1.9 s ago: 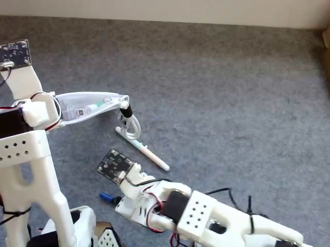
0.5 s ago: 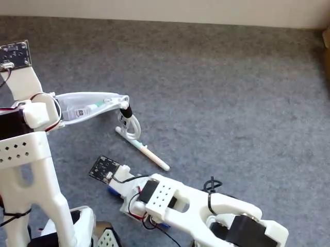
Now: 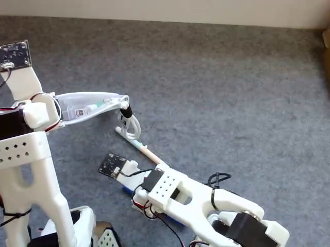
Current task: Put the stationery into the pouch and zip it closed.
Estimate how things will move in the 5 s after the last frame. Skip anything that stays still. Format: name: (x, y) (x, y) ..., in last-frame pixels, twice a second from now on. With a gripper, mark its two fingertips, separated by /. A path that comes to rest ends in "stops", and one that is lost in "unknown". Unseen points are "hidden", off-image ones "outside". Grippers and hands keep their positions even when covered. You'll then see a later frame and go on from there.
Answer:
blue marker: (154, 207) (161, 210) (148, 198) (134, 183) (120, 167) (112, 154) (105, 141) (98, 128) (96, 120) (95, 113) (100, 114)
translucent zipper pouch: (89, 108) (89, 109) (89, 109) (89, 109) (89, 109) (89, 109) (89, 109) (89, 109) (89, 110) (90, 112) (91, 114)
coiled white cable zipper pull: (129, 122) (129, 123) (129, 123) (129, 123) (129, 123) (129, 123) (129, 123) (129, 123) (129, 125) (130, 127) (131, 129)
right gripper: (152, 209)/(157, 201) (153, 209)/(158, 203) (143, 198)/(147, 193) (127, 184)/(135, 177) (114, 169)/(121, 162) (105, 156)/(115, 148) (98, 142)/(110, 134) (90, 129)/(106, 120) (88, 121)/(101, 112) (87, 115)/(95, 106) (88, 118)/(97, 105)

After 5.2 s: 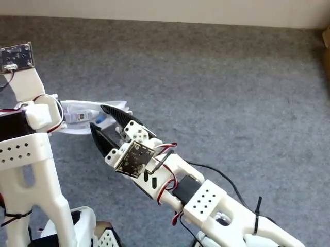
blue marker: (103, 116) (91, 113) stops
pastel pen: (142, 149) (142, 149) (142, 149) (142, 149) (142, 149) (145, 147) (152, 152) (163, 170) (170, 180) stops
right gripper: (90, 122)/(101, 105) (106, 146)/(118, 125) (134, 153)/(146, 136) (146, 161)/(160, 147) (155, 165)/(168, 153) (157, 165)/(168, 155) (161, 166)/(170, 159) (168, 181)/(176, 174) (173, 189)/(181, 182) (171, 186)/(182, 178) (159, 172)/(173, 161)

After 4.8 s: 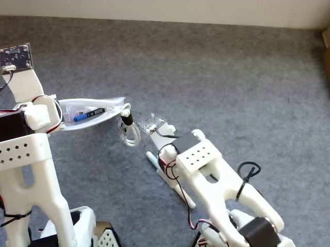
pastel pen: (171, 180) (171, 180) (170, 181) (168, 183) (165, 177) (158, 167) (139, 148) (119, 130) (102, 104) (99, 94) (97, 105)
coiled white cable zipper pull: (129, 129) (127, 125) (133, 123) (135, 122) (132, 125) (129, 128) stops
right gripper: (162, 174)/(176, 163) (154, 168)/(168, 158) (153, 167)/(164, 160) (154, 168)/(162, 163) (149, 161)/(157, 156) (140, 151)/(149, 144) (122, 135)/(132, 128) (104, 119)/(114, 111) (89, 97)/(101, 90) (93, 84)/(109, 76) (88, 100)/(101, 93)

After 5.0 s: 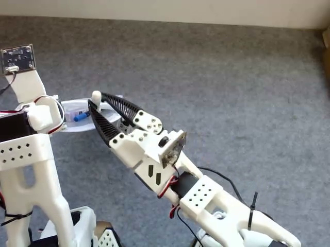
pastel pen: (97, 105) (95, 113) stops
right gripper: (88, 100)/(101, 93) (83, 120)/(93, 108) (79, 133)/(92, 112) (80, 138)/(96, 111) (95, 141)/(112, 115) (114, 138)/(133, 116) (119, 136)/(138, 118) (119, 128)/(139, 114) (119, 125)/(139, 112) (119, 125)/(134, 113) (117, 123)/(130, 112)

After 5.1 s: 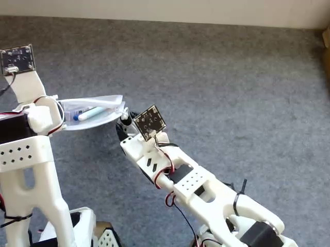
translucent zipper pouch: (91, 112) (91, 112) (91, 112) (91, 112) (91, 112) (91, 112) (91, 112) (92, 113) (100, 113) (118, 111) (136, 109)
coiled white cable zipper pull: (130, 127) (130, 127) (130, 127) (129, 128) (128, 129) (128, 129) (129, 131) (136, 140) (141, 160) (142, 162) (144, 165)
left gripper: (60, 113)/(60, 117) (60, 113)/(60, 117) (60, 113)/(60, 117) (60, 113)/(60, 117) (60, 113)/(60, 117) (60, 113)/(60, 117) (60, 113)/(60, 117) (62, 112)/(62, 116) (71, 107)/(74, 112) (94, 103)/(106, 110) (116, 99)/(137, 107)
right gripper: (116, 122)/(129, 112) (115, 122)/(129, 111) (115, 121)/(128, 110) (116, 120)/(127, 110) (116, 119)/(127, 111) (116, 120)/(127, 112) (117, 123)/(126, 116) (122, 135)/(130, 127) (127, 156)/(135, 147) (128, 160)/(136, 151) (129, 163)/(137, 154)

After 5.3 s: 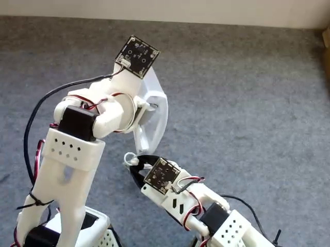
blue marker: hidden hidden (161, 110) (163, 105) (166, 102) (167, 100) (169, 100) (174, 103) (174, 107) (171, 114) (169, 121)
pastel pen: hidden hidden (156, 115) (159, 109) (163, 108) (165, 107) (166, 105) (169, 107) (169, 110) (167, 117) (165, 124)
translucent zipper pouch: (146, 108) (160, 109) (169, 119) (175, 113) (180, 110) (182, 108) (184, 105) (188, 105) (188, 110) (186, 118) (184, 125)
coiled white cable zipper pull: (144, 166) (144, 166) (144, 165) (145, 161) (153, 161) (163, 158) (178, 149) (187, 146) (190, 153) (190, 163) (188, 172)
left gripper: (129, 97)/(156, 106) (126, 98)/(162, 110) (123, 97)/(158, 110) (115, 98)/(148, 116) (111, 106)/(144, 125) (113, 118)/(143, 138) (131, 122)/(154, 146) (150, 123)/(170, 149) (159, 122)/(177, 148) (162, 124)/(177, 152) (163, 127)/(175, 156)
right gripper: (130, 166)/(137, 156) (130, 166)/(137, 157) (133, 165)/(140, 156) (146, 159)/(153, 151) (157, 158)/(165, 150) (164, 153)/(172, 146) (174, 144)/(184, 138) (182, 141)/(194, 134) (181, 148)/(193, 140) (176, 160)/(187, 149) (172, 171)/(182, 158)

